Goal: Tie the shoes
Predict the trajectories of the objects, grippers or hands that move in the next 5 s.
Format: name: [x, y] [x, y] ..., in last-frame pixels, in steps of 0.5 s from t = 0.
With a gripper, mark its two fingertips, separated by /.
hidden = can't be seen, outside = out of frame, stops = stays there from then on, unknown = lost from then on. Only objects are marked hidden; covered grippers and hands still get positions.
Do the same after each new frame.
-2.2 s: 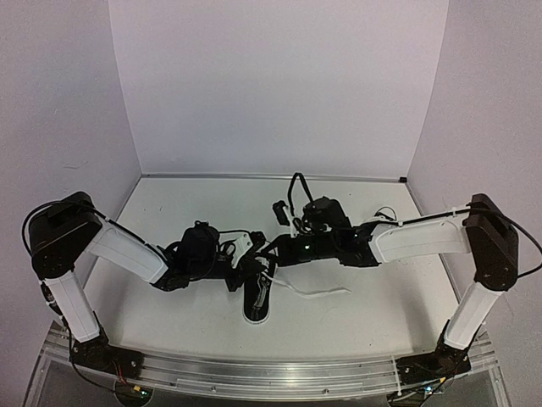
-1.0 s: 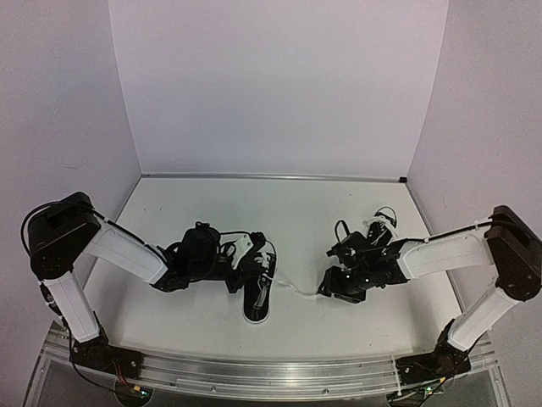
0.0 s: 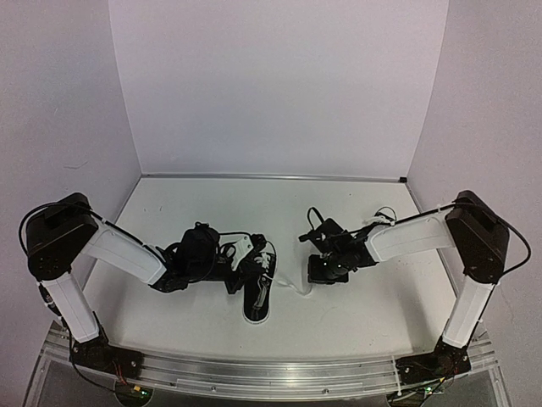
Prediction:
white shoelace: [281, 278] [270, 272] [260, 265] [258, 265] [259, 267] [258, 268] [257, 269] [255, 269] [247, 270] stops
left gripper: [264, 271]/[263, 274] [262, 272]/[261, 275] [260, 274]/[259, 276] [261, 275]/[260, 278] [263, 276]/[262, 279] [265, 277]/[264, 279] [266, 277]/[265, 280] [266, 278]/[265, 281] [237, 238]/[243, 251] [223, 255]/[228, 262] [215, 264]/[217, 266]
right gripper: [308, 279]/[310, 282] [267, 253]/[269, 257] [227, 227]/[228, 231] [241, 228]/[241, 231] [264, 242]/[266, 245] [263, 262]/[266, 267] [257, 267]/[261, 274] [261, 271]/[265, 278] [257, 267]/[259, 271] stops

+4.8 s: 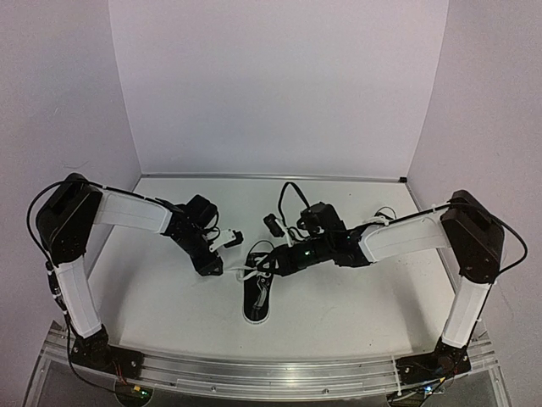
white shoelace: [248, 270] [248, 268] [246, 265] [253, 271] [261, 278] [262, 280] stops
left gripper: [218, 270]/[220, 272] [212, 257]/[213, 259] [196, 238]/[196, 241] [246, 270]/[245, 273] [299, 303]/[298, 307] [311, 302]/[307, 306] [310, 298]/[303, 307] [269, 278]/[269, 289] [218, 247]/[233, 260] [234, 265]/[235, 270] [243, 268]/[244, 271]
right gripper: [257, 266]/[258, 270] [256, 264]/[257, 267] [257, 263]/[258, 266] [256, 261]/[258, 265] [256, 260]/[258, 263] [255, 258]/[257, 261] [255, 256]/[257, 259] [245, 259]/[247, 262] [229, 266]/[231, 269] [240, 237]/[241, 241] [259, 250]/[261, 254]

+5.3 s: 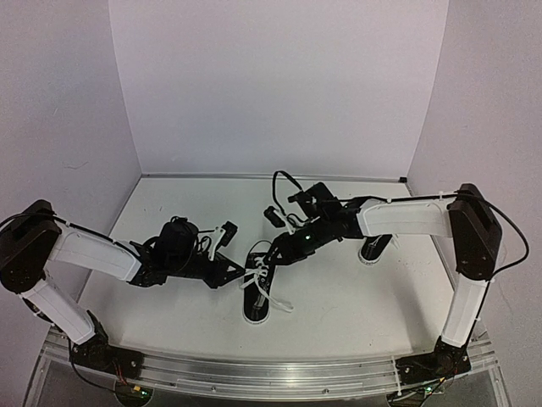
left gripper: [245, 270]/[245, 272] [242, 269]/[242, 271] [242, 269]/[242, 271] [237, 269]/[237, 271] [236, 269]/[236, 271] [236, 269]/[236, 271] [237, 269]/[237, 271] [237, 270]/[236, 273] [237, 270]/[236, 273] stops
right gripper: [263, 259]/[267, 264] [258, 266]/[262, 270] [258, 271]/[261, 275] [262, 270]/[264, 273] [265, 270]/[269, 273] [255, 262]/[259, 265] [258, 270]/[262, 273] [258, 270]/[262, 273] [259, 269]/[262, 272] stops

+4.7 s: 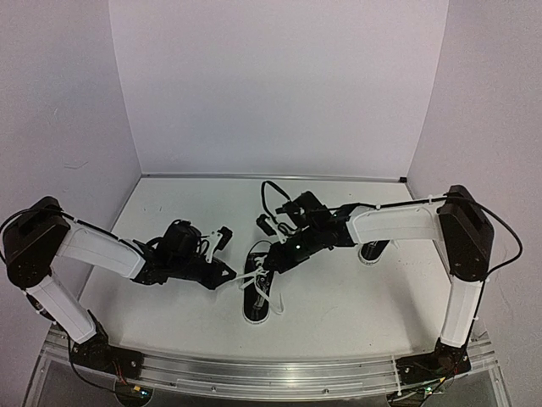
left gripper: [236, 273]/[235, 276] [230, 265]/[232, 269] [224, 254]/[232, 263] [241, 281]/[242, 292] [254, 284]/[251, 293] [260, 286]/[258, 291] [259, 287]/[258, 290] [259, 287]/[258, 290] [260, 287]/[259, 291] [258, 284]/[257, 287] [260, 280]/[259, 284]

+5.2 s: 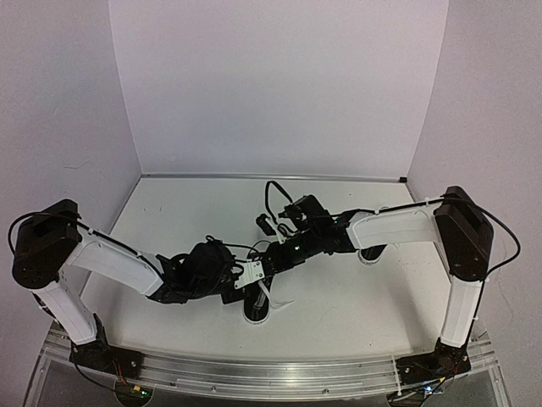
left gripper: [261, 279]/[260, 282] [263, 273]/[262, 277] [262, 270]/[262, 273] [260, 272]/[260, 276] [262, 274]/[262, 277] [263, 270]/[263, 273] stops
right gripper: [258, 266]/[261, 270] [259, 268]/[261, 271] [261, 268]/[263, 271] [263, 268]/[264, 271] [262, 267]/[264, 271] [263, 265]/[265, 269] [262, 266]/[264, 269] [260, 266]/[262, 270] [259, 267]/[262, 271] [260, 267]/[263, 272] [275, 254]/[277, 258]

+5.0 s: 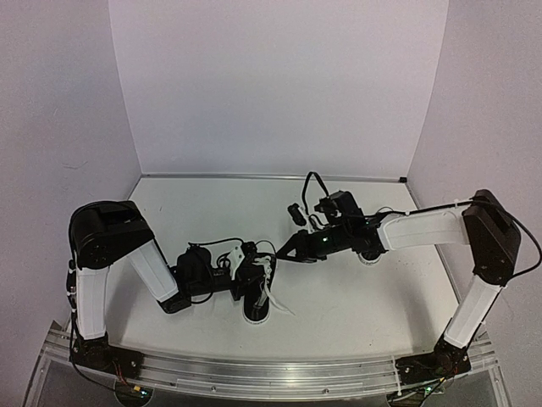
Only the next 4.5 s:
left gripper: [264, 268]/[264, 271] [264, 268]/[264, 271] [264, 268]/[264, 272] [264, 269]/[264, 273] [263, 270]/[263, 274] [257, 266]/[258, 275] [252, 262]/[252, 276] [249, 260]/[252, 273] [254, 263]/[255, 271] [252, 264]/[252, 268]
right gripper: [275, 254]/[277, 258] [273, 267]/[275, 270] [270, 269]/[273, 273] [266, 270]/[269, 274] [264, 270]/[266, 274] [267, 270]/[269, 273] stops

